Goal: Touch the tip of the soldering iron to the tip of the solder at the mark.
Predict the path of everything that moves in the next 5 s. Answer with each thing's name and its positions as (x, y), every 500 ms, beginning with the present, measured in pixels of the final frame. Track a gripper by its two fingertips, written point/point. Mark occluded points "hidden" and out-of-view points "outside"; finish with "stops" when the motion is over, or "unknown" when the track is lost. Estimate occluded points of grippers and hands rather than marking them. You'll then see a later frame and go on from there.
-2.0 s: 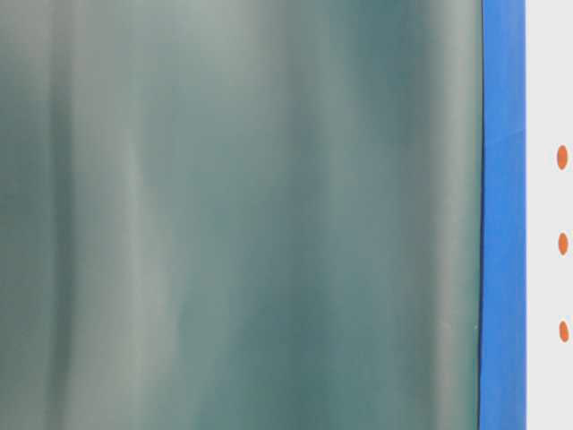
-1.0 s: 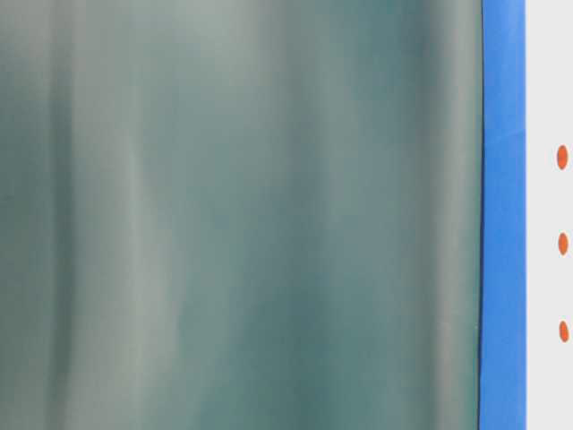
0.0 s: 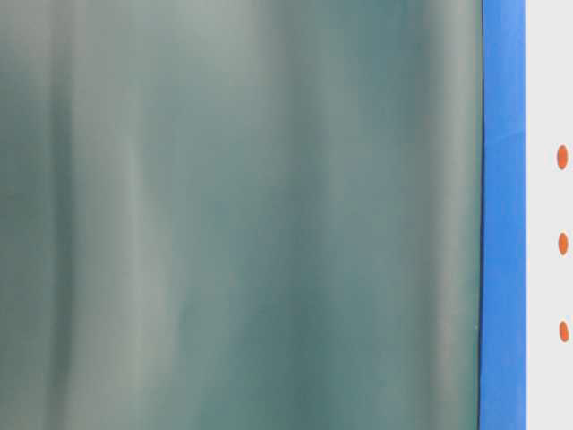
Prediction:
red-handled soldering iron: hidden hidden hidden hidden hidden hidden (481, 81) (472, 86) (469, 88) (473, 90) (475, 97)
yellow solder wire: hidden hidden hidden hidden hidden (539, 366) (499, 350) (497, 357) (530, 376) (560, 387) (565, 384)
left gripper: outside outside outside outside outside outside (478, 395)/(484, 409) (476, 399)/(481, 412) (506, 417)/(511, 423) (535, 426)/(540, 428) (541, 425)/(547, 428)
right gripper: outside outside outside outside outside outside (497, 7)/(489, 4) (491, 18)/(483, 14) (490, 23)/(482, 18) (494, 26)/(486, 22) (495, 40)/(487, 35)

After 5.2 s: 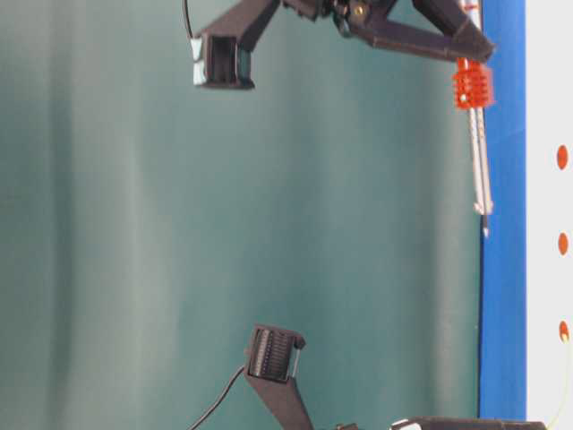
red-handled soldering iron: (475, 102) (490, 135) (505, 168) (517, 181) (523, 181) stops
yellow solder wire: (566, 383) (566, 383) (567, 383) (567, 383) (568, 383) (569, 380) (568, 379) (567, 378) (567, 379) (551, 388) (523, 401)
left gripper: (543, 426)/(549, 428) (543, 426)/(549, 428) (543, 426)/(549, 428) (545, 426)/(550, 428) (546, 428)/(551, 428) (546, 422)/(552, 428) (545, 421)/(550, 428) (544, 422)/(549, 428) (543, 423)/(549, 428) (528, 425)/(533, 428) (502, 428)/(506, 428)
right gripper: (495, 48)/(487, 44) (510, 94)/(502, 90) (525, 140)/(517, 136) (539, 155)/(531, 151) (545, 153)/(537, 149) stops

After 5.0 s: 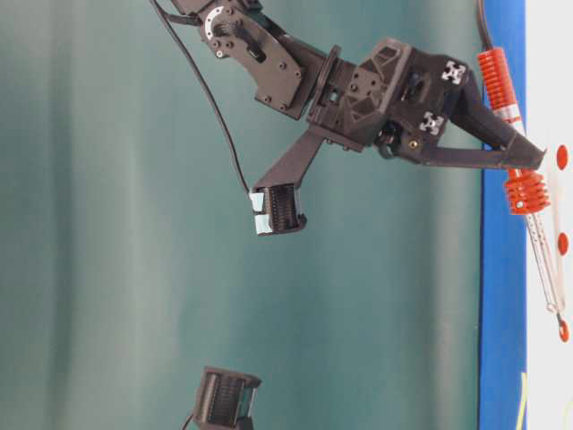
red-handled soldering iron: (524, 181) (496, 141) (475, 107) (479, 102) (483, 98) (492, 99) (522, 103) (526, 103) (530, 104) stops
yellow solder wire: (523, 401) (522, 401) (518, 395) (501, 368) (495, 346) (520, 345) (521, 347) (524, 347) (526, 348) stops
left gripper: (501, 428)/(506, 428) (500, 428)/(504, 428) (500, 419)/(504, 420) (505, 362)/(510, 370) (515, 317)/(520, 330) (538, 319)/(544, 334) (540, 321)/(546, 336) (542, 321)/(547, 337) stops
right gripper: (545, 153)/(537, 149) (516, 106)/(508, 101) (493, 65)/(485, 61) (497, 55)/(489, 50) (501, 46)/(493, 42) (510, 49)/(502, 44) (540, 60)/(532, 55) (544, 59)/(536, 55) (548, 59)/(540, 54) (552, 58)/(544, 54) (553, 58)/(545, 54)

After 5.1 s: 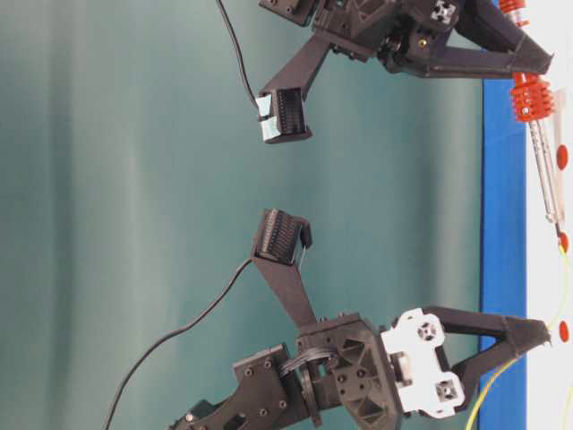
red-handled soldering iron: (534, 104) (534, 104) (534, 104) (534, 104) (503, 89) (475, 72) (468, 57) (477, 55) (487, 53) (518, 49) (534, 56)
yellow solder wire: (528, 348) (528, 349) (528, 350) (494, 372) (492, 373) (492, 372) (475, 355) (454, 323) (477, 303) stops
left gripper: (545, 323)/(551, 340) (545, 325)/(550, 340) (545, 326)/(550, 341) (476, 391)/(479, 405) (469, 402)/(473, 416) (465, 409)/(469, 423) (463, 370)/(467, 383) (484, 281)/(489, 294) (536, 232)/(543, 247) (540, 235)/(546, 251) (540, 236)/(546, 252)
right gripper: (553, 58)/(545, 54) (553, 58)/(545, 54) (553, 58)/(545, 54) (553, 58)/(545, 54) (522, 28)/(514, 25) (494, 2)/(487, 0) outside outside outside outside (542, 0)/(534, 0)

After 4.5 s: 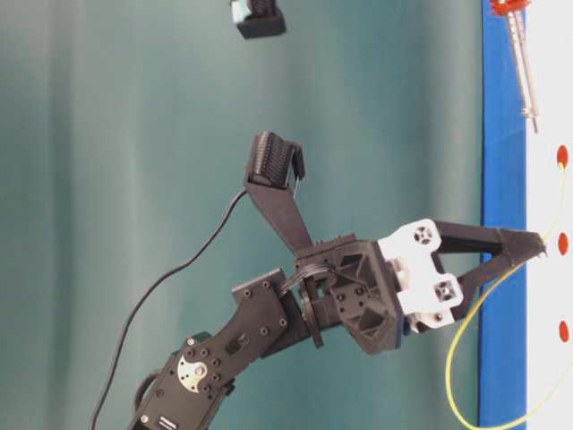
red-handled soldering iron: (519, 48) (534, 56) (534, 56) (534, 56) (534, 56) (534, 56) (534, 56) (534, 56) (534, 56) (529, 56) (490, 55)
yellow solder wire: (481, 304) (481, 305) (480, 303) (478, 301) (477, 299) (478, 300) (478, 300) (477, 300) (477, 300) (464, 334) (472, 350)
left gripper: (540, 236)/(546, 251) (540, 236)/(546, 252) (538, 234)/(545, 249) (537, 231)/(543, 246) (535, 228)/(542, 243) (536, 229)/(543, 245) (536, 229)/(542, 245) (536, 229)/(541, 245) (535, 230)/(541, 245) (467, 325)/(471, 340) (469, 350)/(474, 364)

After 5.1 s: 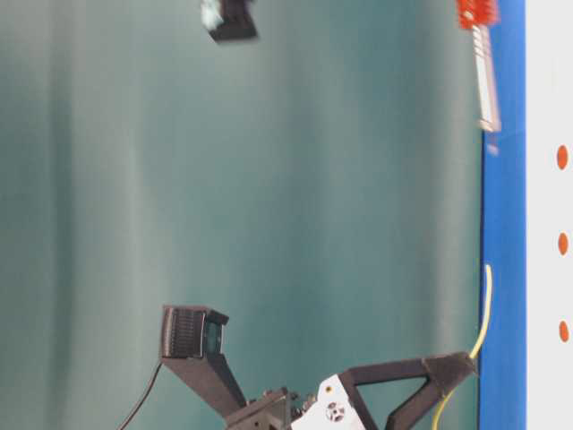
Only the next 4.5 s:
red-handled soldering iron: (483, 55) (429, 49) (406, 54) hidden hidden hidden hidden hidden hidden hidden
yellow solder wire: (474, 353) (472, 356) (502, 336) hidden hidden hidden hidden hidden hidden hidden
left gripper: (469, 355)/(475, 368) (466, 358)/(472, 372) (480, 393)/(491, 413) outside outside outside outside outside outside outside

